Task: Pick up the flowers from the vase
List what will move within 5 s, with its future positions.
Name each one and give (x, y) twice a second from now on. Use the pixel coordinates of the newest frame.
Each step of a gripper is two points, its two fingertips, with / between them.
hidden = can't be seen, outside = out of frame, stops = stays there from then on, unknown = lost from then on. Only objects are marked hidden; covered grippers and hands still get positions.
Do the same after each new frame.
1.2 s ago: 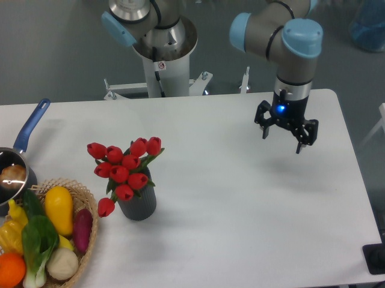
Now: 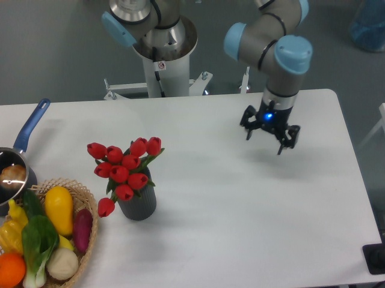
red tulip bouquet: (125, 173) (125, 173) (125, 173) (125, 173) (123, 174) (119, 168) (106, 137) (122, 103) (197, 105) (261, 130) (281, 157)
gripper: (279, 150)/(250, 137) (225, 177)/(197, 158) (177, 169)/(151, 145) (149, 176)/(125, 147) (134, 171)/(132, 169) (131, 160)/(131, 160) (117, 130)/(117, 130) (118, 96)/(118, 96) (205, 91)/(205, 91) (275, 123)/(275, 123) (290, 146)/(290, 146)

